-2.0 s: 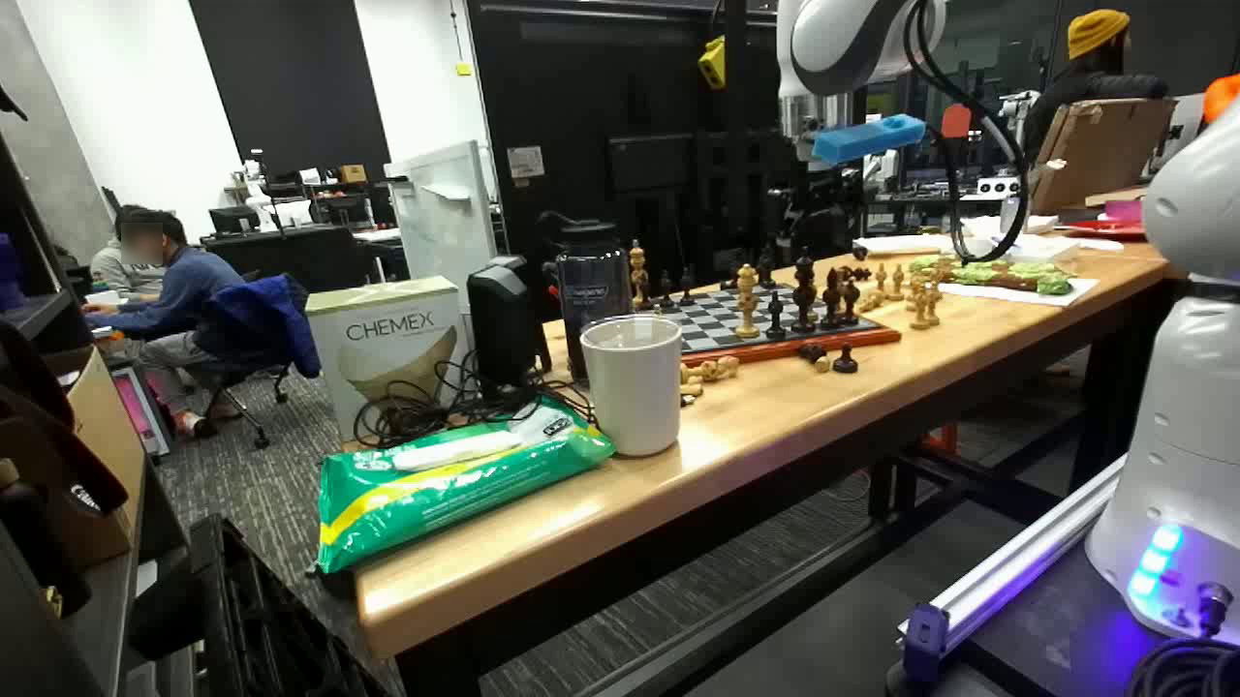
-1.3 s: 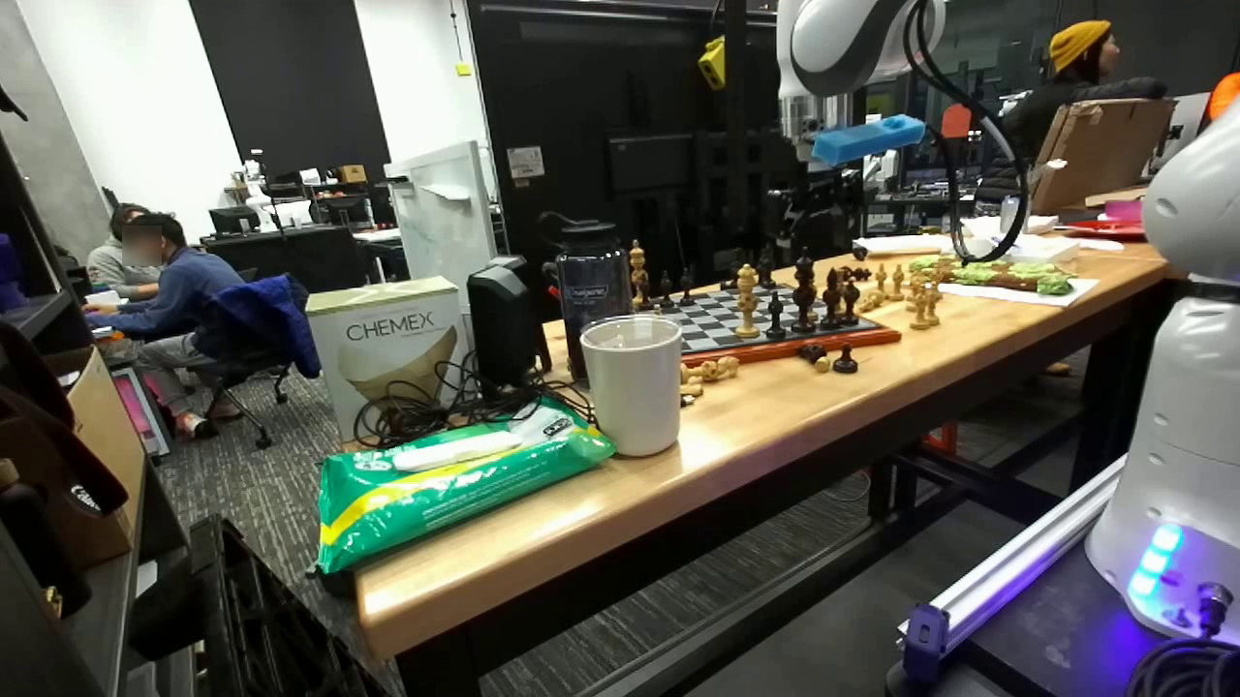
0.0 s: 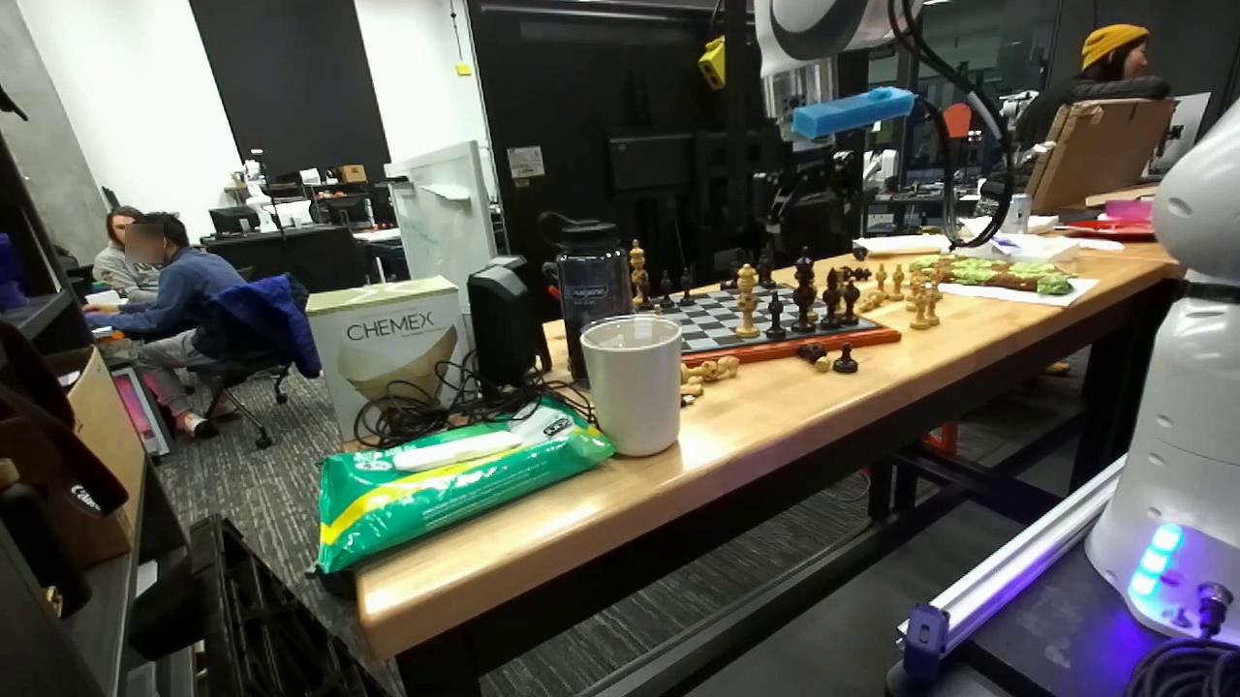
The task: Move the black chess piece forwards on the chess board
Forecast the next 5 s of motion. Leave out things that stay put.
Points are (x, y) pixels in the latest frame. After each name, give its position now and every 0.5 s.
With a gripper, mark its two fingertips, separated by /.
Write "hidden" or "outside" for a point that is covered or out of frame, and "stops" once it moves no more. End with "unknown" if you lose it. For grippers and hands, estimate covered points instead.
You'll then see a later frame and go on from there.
black robot gripper: (777, 246)/(843, 236) (777, 246)/(843, 236) (777, 246)/(843, 236) (775, 248)/(843, 238) (761, 252)/(833, 244) (751, 261)/(826, 258) (755, 272)/(834, 273) (759, 278)/(838, 280) (756, 282)/(834, 287) (756, 286)/(828, 294) (757, 290)/(823, 304)

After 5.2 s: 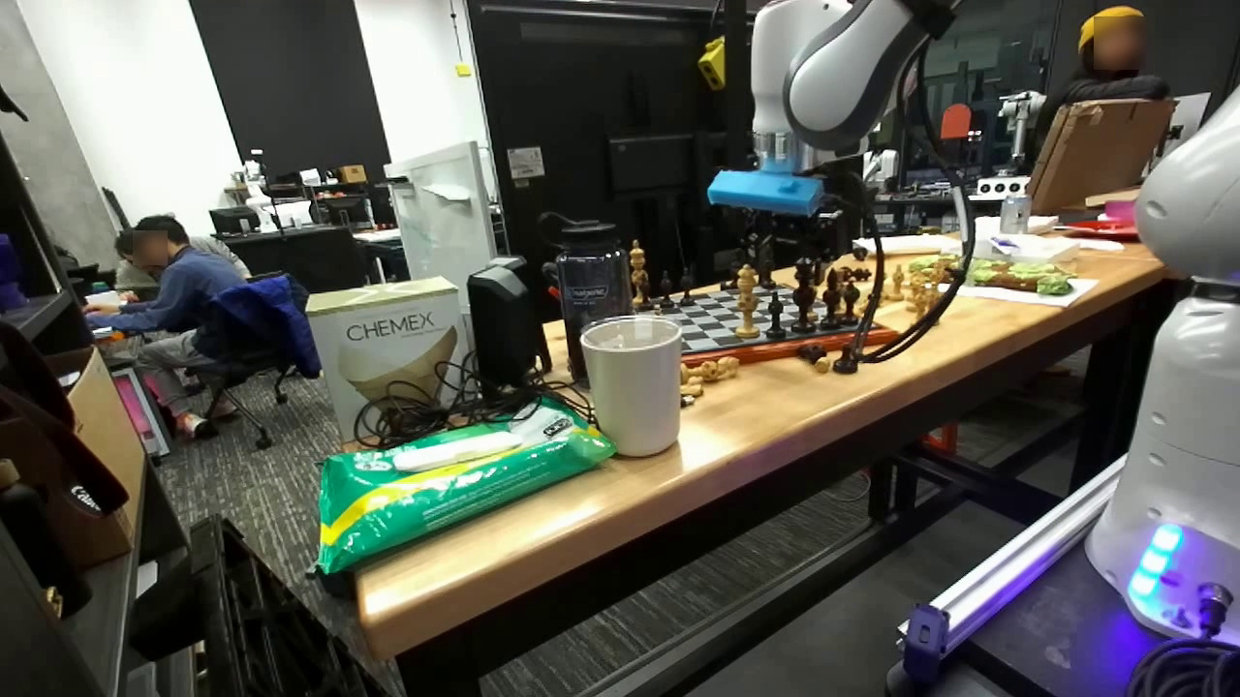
black robot gripper: (758, 292)/(821, 308) (761, 299)/(821, 318) (760, 300)/(819, 318) (760, 298)/(819, 317) (759, 295)/(816, 315) (757, 296)/(809, 317) (756, 300)/(804, 321) (763, 306)/(790, 318) (768, 305)/(779, 311) (765, 296)/(775, 302) (762, 288)/(772, 293)

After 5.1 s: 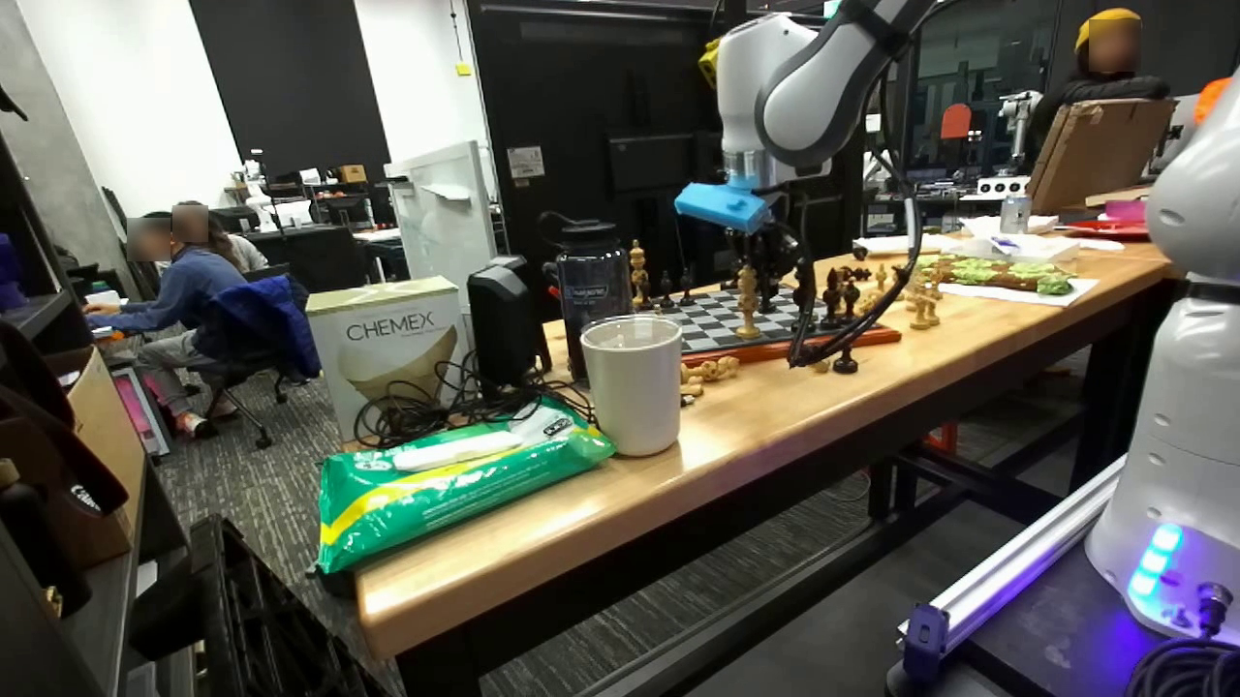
black chess pawn: (765, 292) (757, 269) (748, 238) (743, 211) (742, 207) (738, 212) (733, 220) (722, 224) (713, 215) stops
black robot gripper: (761, 287)/(771, 292) (753, 264)/(763, 269) (743, 232)/(754, 238) (737, 207)/(749, 211) (736, 203)/(748, 206) (733, 209)/(744, 210) (727, 216)/(739, 216) (716, 220)/(728, 220) (707, 211)/(719, 211) stops

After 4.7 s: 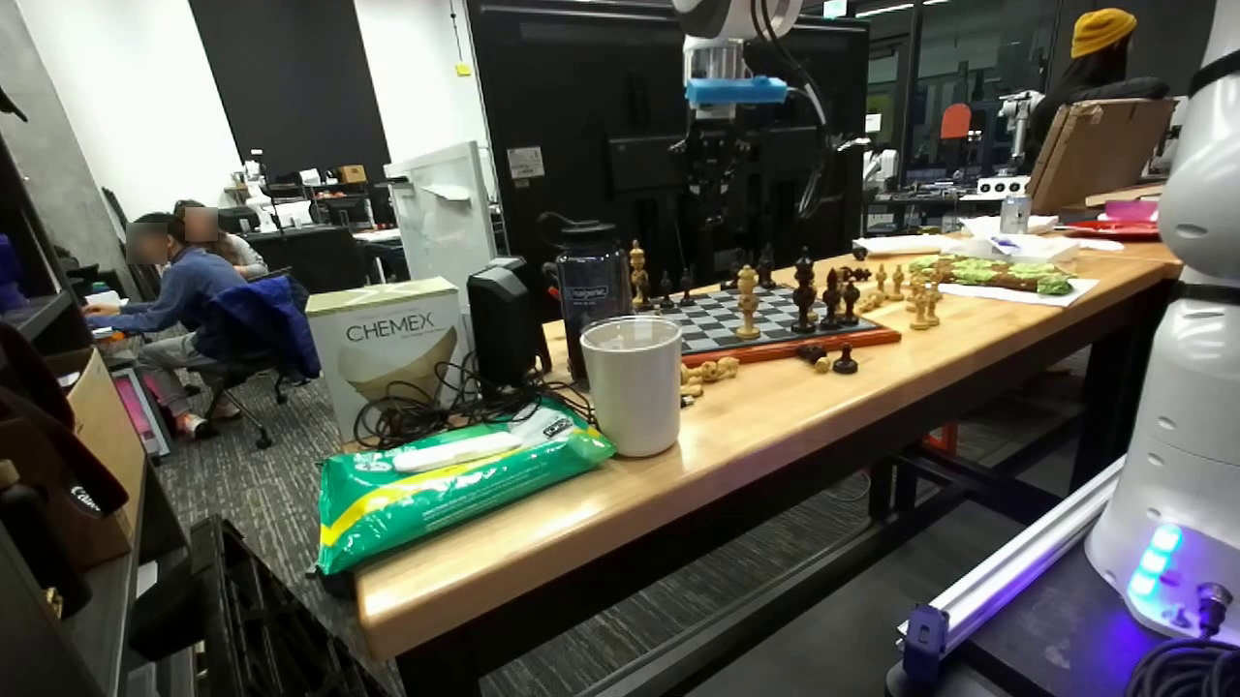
black chess pawn: (709, 213) (709, 213) (709, 213) (708, 218) (710, 224) (713, 231) (716, 240) (717, 250) (716, 261) (716, 269) (718, 275)
black robot gripper: (703, 209)/(715, 209) (703, 209)/(715, 209) (703, 209)/(715, 209) (702, 214)/(714, 214) (704, 220)/(715, 220) (707, 227)/(719, 227) (710, 236)/(722, 236) (711, 246)/(723, 246) (710, 257)/(722, 257) (710, 265)/(721, 265) (713, 271)/(724, 271)

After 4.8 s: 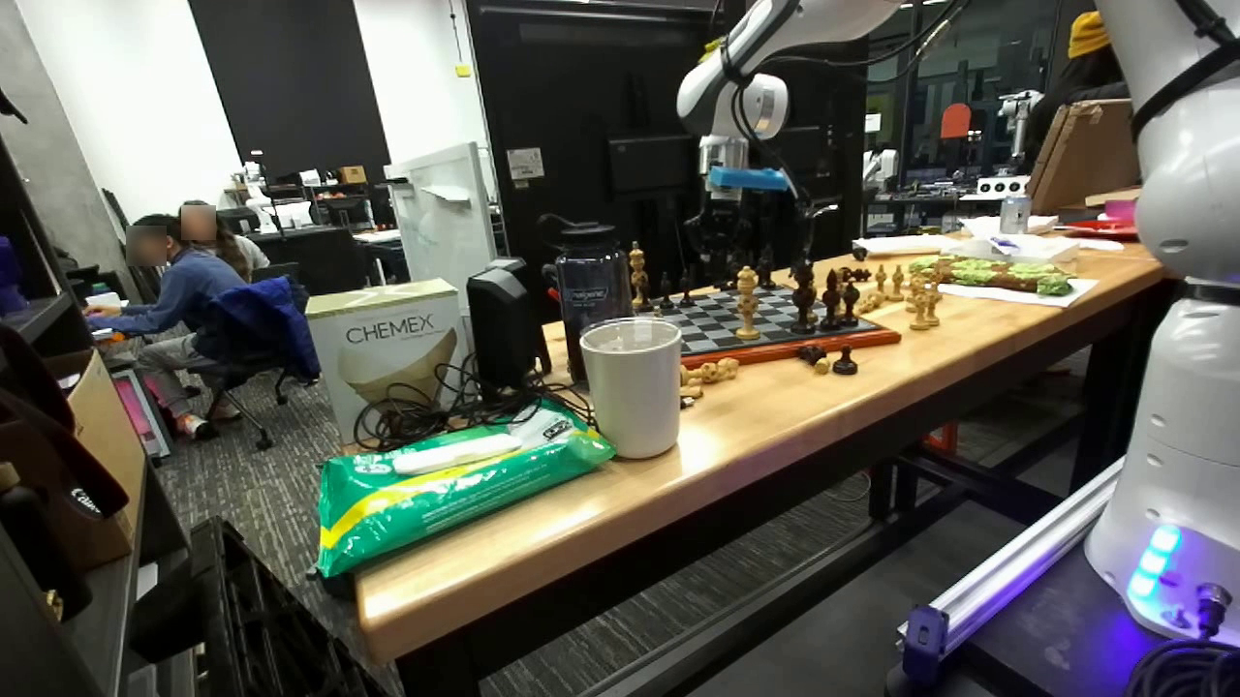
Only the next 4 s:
black robot gripper: (711, 269)/(723, 269) (715, 275)/(726, 275) (715, 278)/(727, 278) (707, 278)/(736, 276) (696, 277)/(748, 273) (691, 269)/(746, 265) (688, 242)/(746, 238) (689, 213)/(751, 210) (690, 196)/(754, 194)

